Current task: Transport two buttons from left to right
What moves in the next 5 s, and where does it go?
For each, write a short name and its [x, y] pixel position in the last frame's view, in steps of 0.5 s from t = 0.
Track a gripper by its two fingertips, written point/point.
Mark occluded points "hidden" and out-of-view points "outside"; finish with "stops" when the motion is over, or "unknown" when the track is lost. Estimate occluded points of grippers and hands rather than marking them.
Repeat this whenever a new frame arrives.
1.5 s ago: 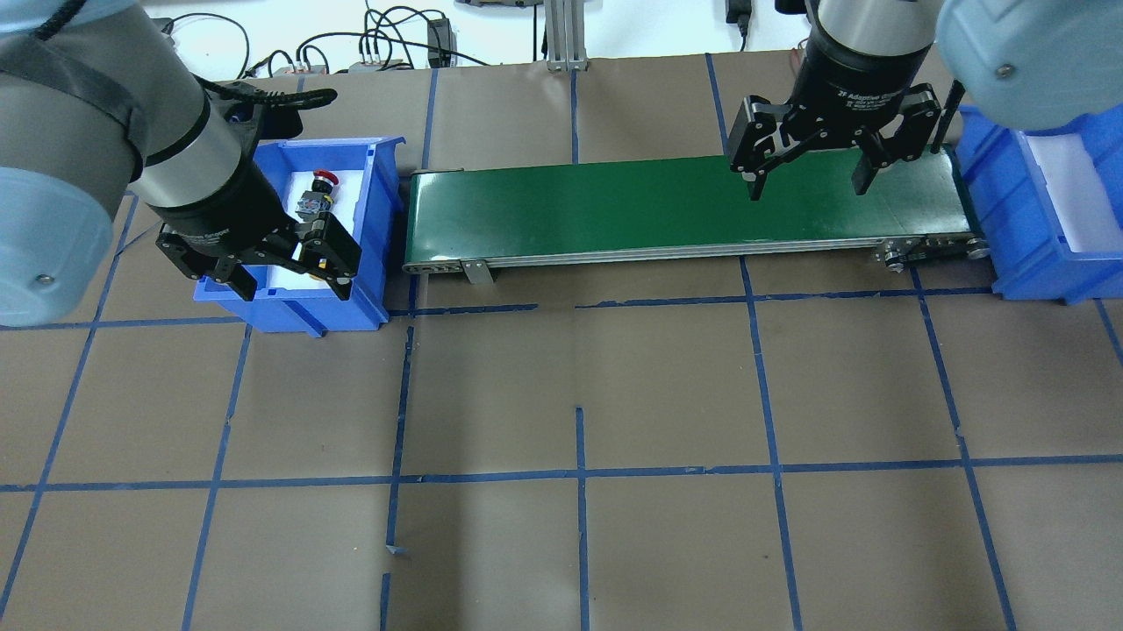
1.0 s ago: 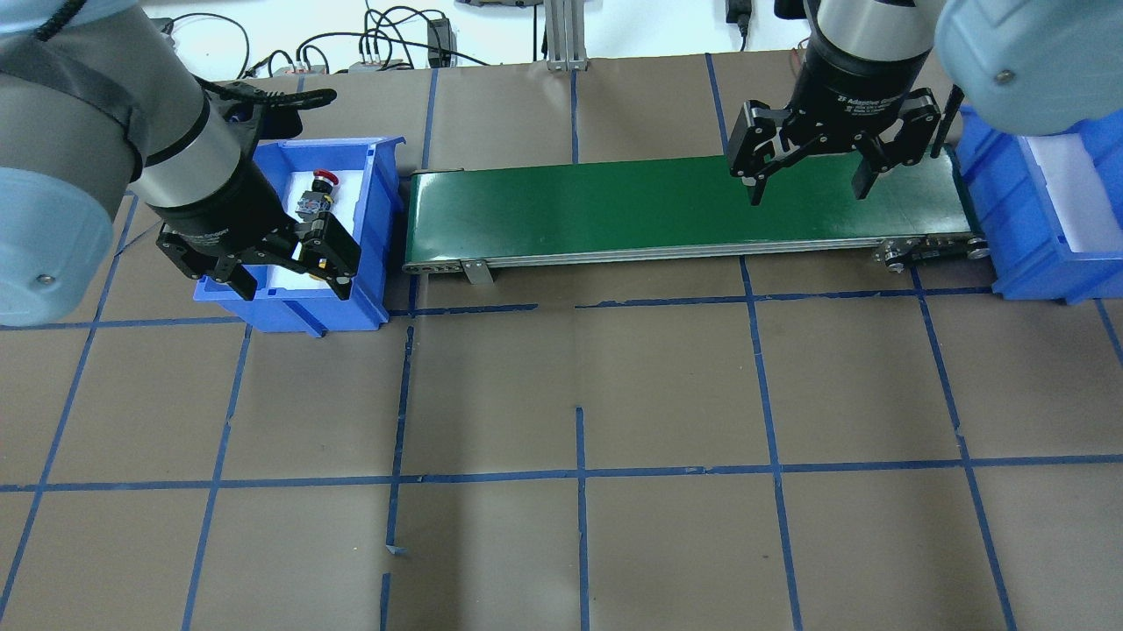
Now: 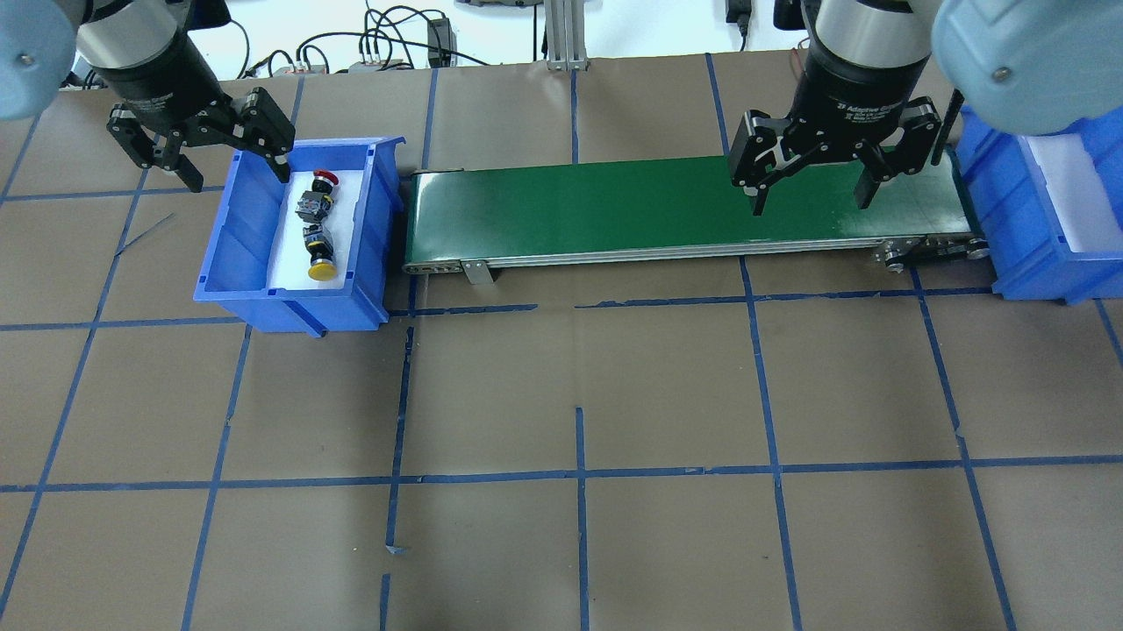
yellow push button: [319, 254] [319, 254] [319, 254] [319, 254] [313, 225] [311, 197] [399, 208] [453, 215] [458, 211] [467, 209] [476, 209]
robot's left gripper: [201, 186]/[282, 177] [247, 173]/[314, 167] [282, 228]/[342, 222] [292, 245]/[343, 240] [300, 225]/[322, 223] [307, 179]/[331, 177] [422, 188]/[445, 188] [442, 200]/[463, 201] [424, 191]/[479, 194] [361, 163]/[434, 166] [245, 163]/[316, 166]

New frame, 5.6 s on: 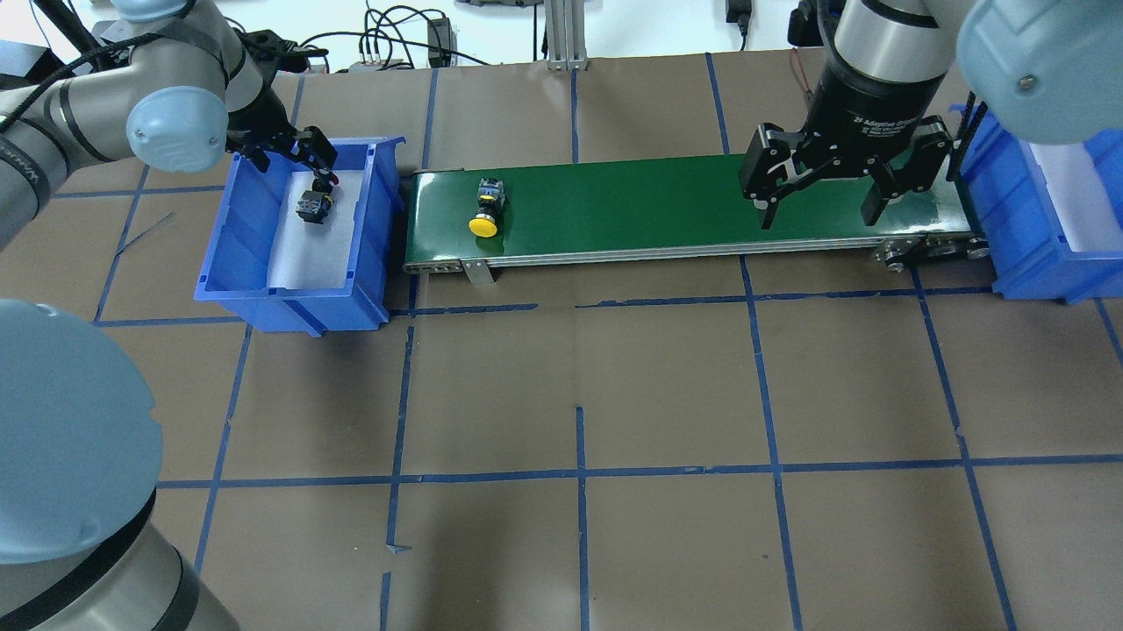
yellow push button: [488, 209] [496, 207] [505, 207] [514, 207] [523, 207] [534, 206] [543, 205] [552, 205] [560, 205] [569, 205] [579, 203]
red push button: [318, 196] [318, 196] [314, 193] [310, 189] [306, 185] [302, 179] [371, 181] [426, 191] [440, 200] [453, 206] [461, 203]
robot's left gripper: [265, 165]/[322, 176] [286, 173]/[336, 191] [294, 183]/[339, 200] [309, 190]/[329, 198] [301, 180]/[322, 187] [282, 167]/[309, 173] [372, 172]/[401, 174] [420, 190]/[446, 194] [413, 191]/[462, 199] [363, 167]/[434, 178] [315, 223]/[398, 231]
robot's right gripper: [766, 223]/[861, 220] [767, 223]/[862, 220] [767, 223]/[861, 220] [770, 214]/[864, 212] [776, 202]/[864, 201] [774, 203]/[855, 200] [793, 202]/[873, 200] [794, 217]/[873, 215] [793, 220]/[870, 217] [790, 219]/[866, 217] [782, 222]/[857, 221]

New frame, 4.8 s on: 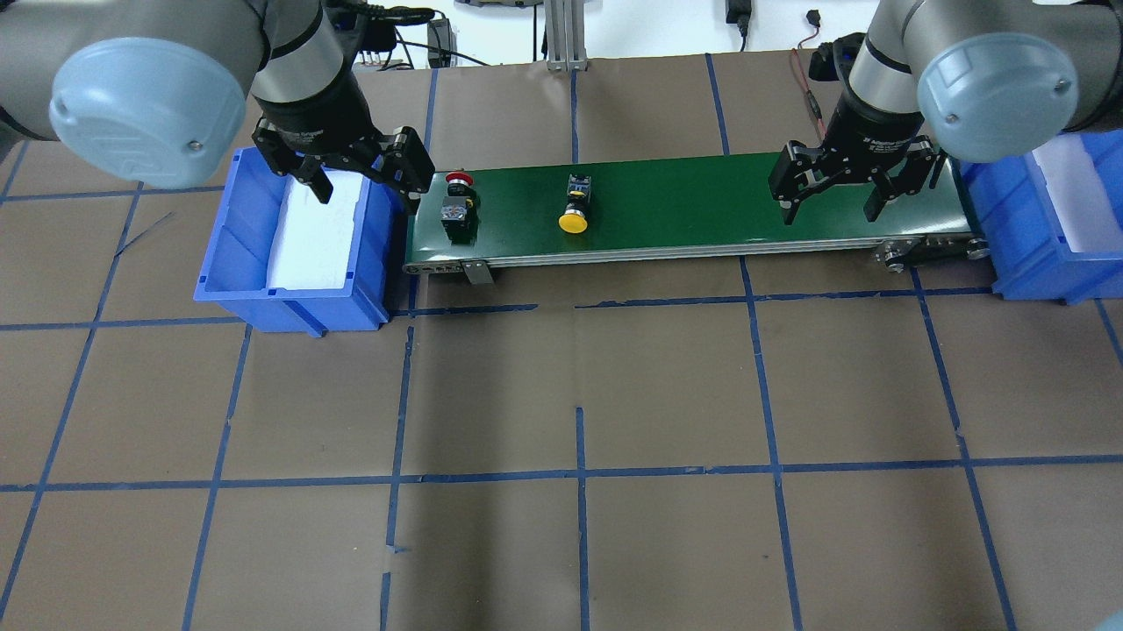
yellow push button: [576, 203] [585, 203] [594, 202] [602, 202] [610, 202] [619, 202] [628, 201] [637, 200] [645, 200] [654, 200] [662, 200]
red push button: [458, 203] [466, 202] [476, 202] [484, 202] [492, 201] [500, 200] [508, 200] [516, 200] [524, 199] [533, 198] [541, 198]
robot's left gripper: [331, 194]/[411, 204] [291, 242]/[377, 248] [286, 236]/[372, 241] [283, 231]/[370, 237] [279, 230]/[366, 237] [270, 230]/[358, 236] stops
robot's right gripper: [788, 220]/[864, 217] [771, 225]/[844, 224] [754, 225]/[823, 226] [749, 223]/[816, 224] [748, 216]/[814, 217] [747, 213]/[813, 214] [743, 212]/[807, 214] [732, 205]/[795, 209] stops

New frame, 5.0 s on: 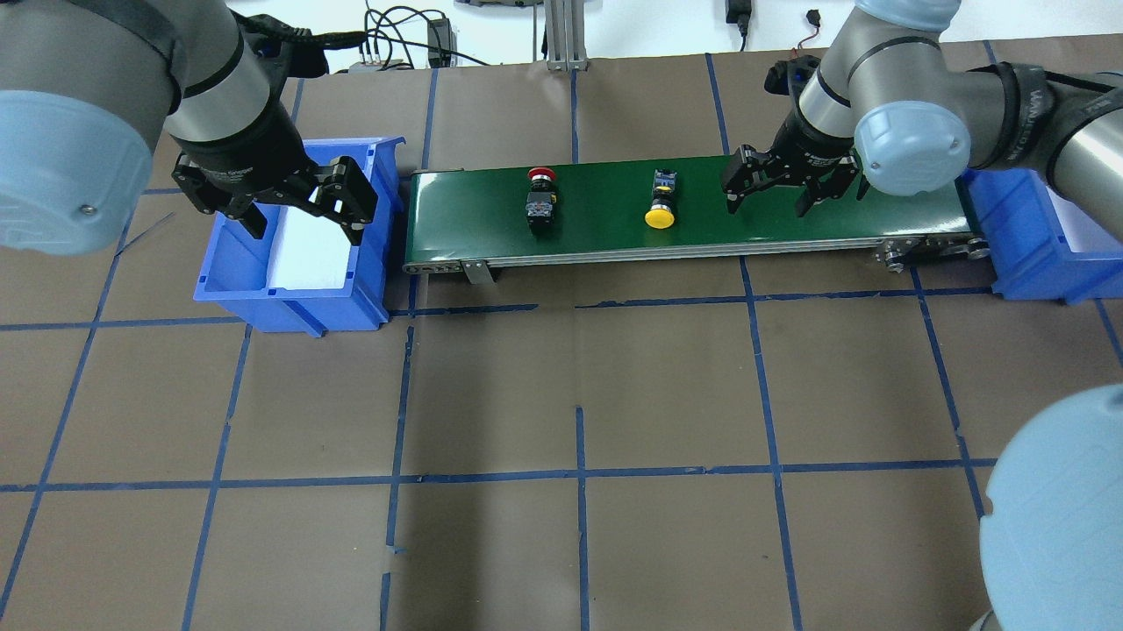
yellow push button: [662, 200] [671, 198] [678, 198] [687, 198] [696, 198] [703, 197] [712, 196] [720, 196] [727, 196] [736, 195] [745, 195]
red push button: [540, 198] [550, 196] [557, 196] [565, 196] [573, 195] [582, 195] [590, 194] [598, 193] [606, 193] [614, 192] [622, 191]
robot's right gripper: [733, 208]/[795, 212] [742, 207]/[804, 212] [743, 205]/[805, 210] [743, 205]/[805, 211] [745, 199]/[807, 206] [748, 192]/[810, 199] [743, 181]/[803, 187] [723, 177]/[783, 184] [725, 181]/[786, 186] [727, 172]/[788, 177] [724, 182]/[784, 187]

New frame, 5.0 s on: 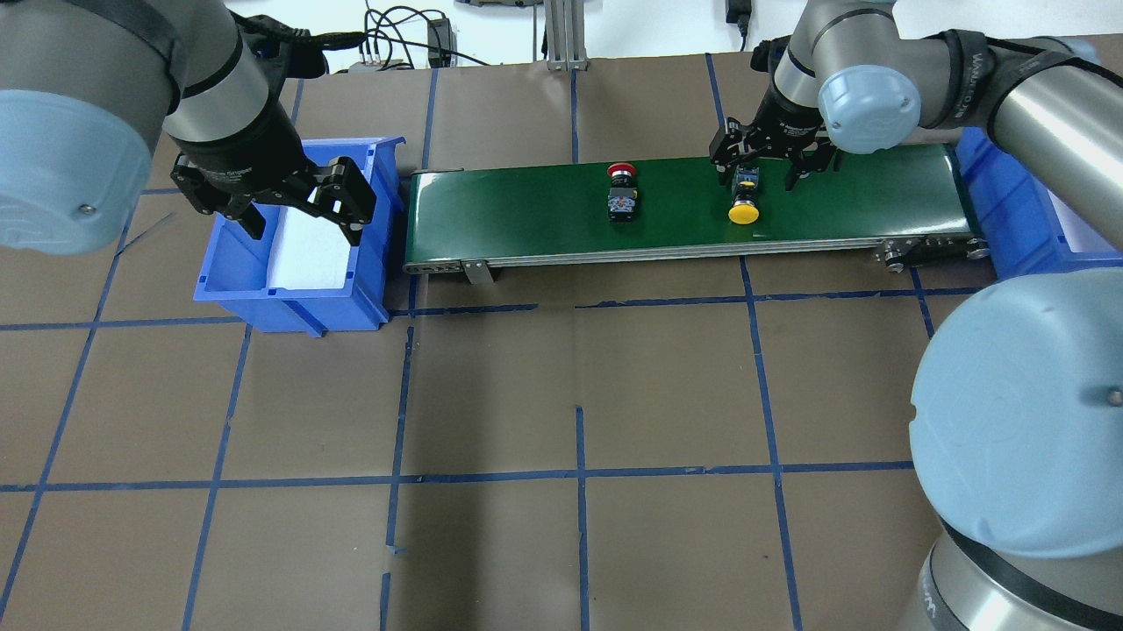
yellow push button: [744, 195] [754, 195] [770, 185] [814, 154] [957, 129] [1076, 128] [1103, 167] [1075, 212] stops
red push button: [621, 191] [629, 191] [637, 191] [645, 189] [653, 189] [662, 189] [670, 189] [678, 188] [686, 188] [696, 188] [704, 186]
robot's right gripper: [724, 181]/[784, 186] [726, 189]/[783, 193] [755, 186]/[776, 186] [795, 152]/[819, 152] [927, 127]/[952, 124] [1047, 127]/[1073, 122] [1079, 165]/[1103, 161] [1059, 184]/[1094, 179] [1075, 135]/outside [945, 100]/[1011, 79] [798, 133]/[862, 119]

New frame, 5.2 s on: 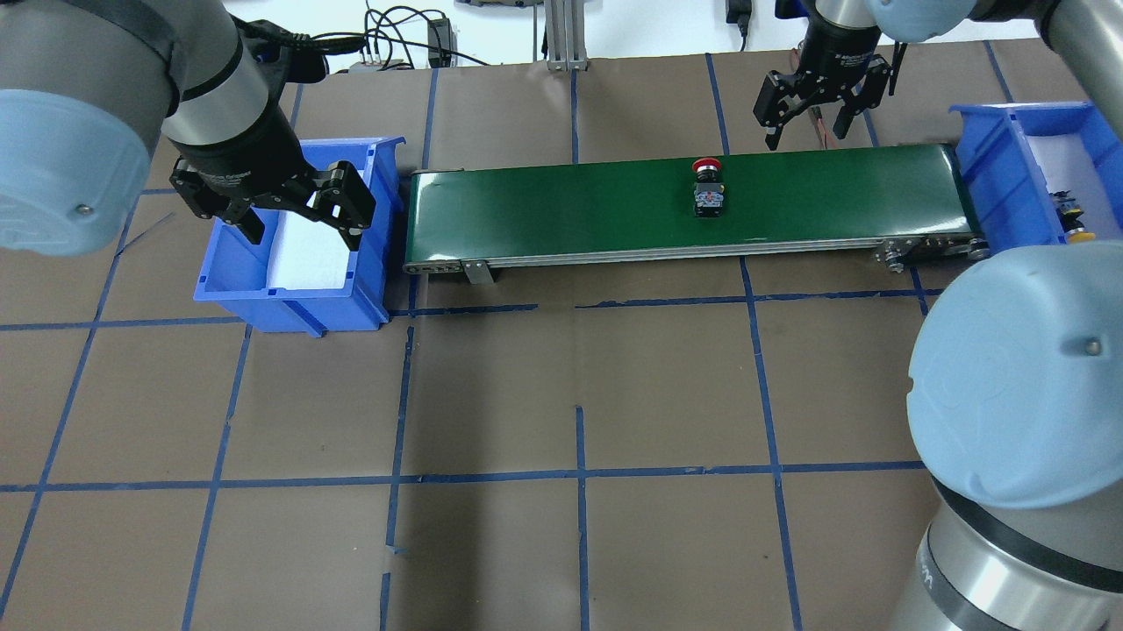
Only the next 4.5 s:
red push button: [707, 186] [717, 186] [726, 186] [734, 185] [747, 180] [762, 174] [778, 168] [837, 136] [944, 106] [1060, 98]
robot's right gripper: [774, 145]/[837, 135] [741, 157]/[805, 151] [731, 182]/[795, 180] [729, 182]/[793, 182] [727, 188]/[789, 189] [737, 203]/[779, 204] [756, 196]/[785, 196] [823, 155]/[853, 153] [931, 123]/[962, 121] [1059, 118]/[1091, 114]

